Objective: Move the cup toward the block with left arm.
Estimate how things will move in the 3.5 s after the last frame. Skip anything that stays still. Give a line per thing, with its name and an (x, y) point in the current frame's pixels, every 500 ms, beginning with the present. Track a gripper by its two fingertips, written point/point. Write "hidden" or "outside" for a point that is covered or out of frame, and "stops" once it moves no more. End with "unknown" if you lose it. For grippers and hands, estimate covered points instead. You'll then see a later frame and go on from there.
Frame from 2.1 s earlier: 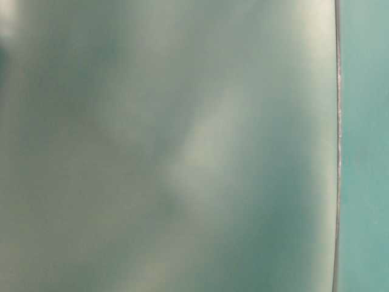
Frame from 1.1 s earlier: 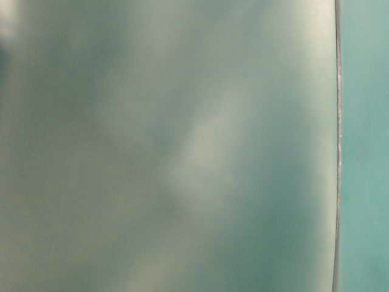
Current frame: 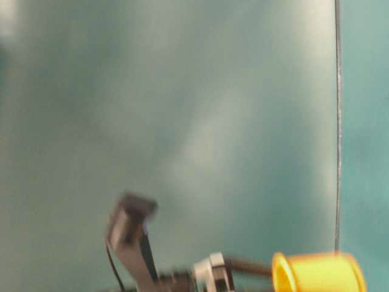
yellow plastic cup: (318, 282) (306, 174) (308, 105) (308, 69) (319, 50) (329, 30) (332, 24) (332, 23)
black and white gripper: (329, 291)/(312, 277) (322, 187)/(303, 171) (324, 112)/(305, 105) (323, 71)/(306, 71) (334, 50)/(316, 53) (345, 30)/(326, 35) (347, 23)/(328, 30) (347, 22)/(328, 29)

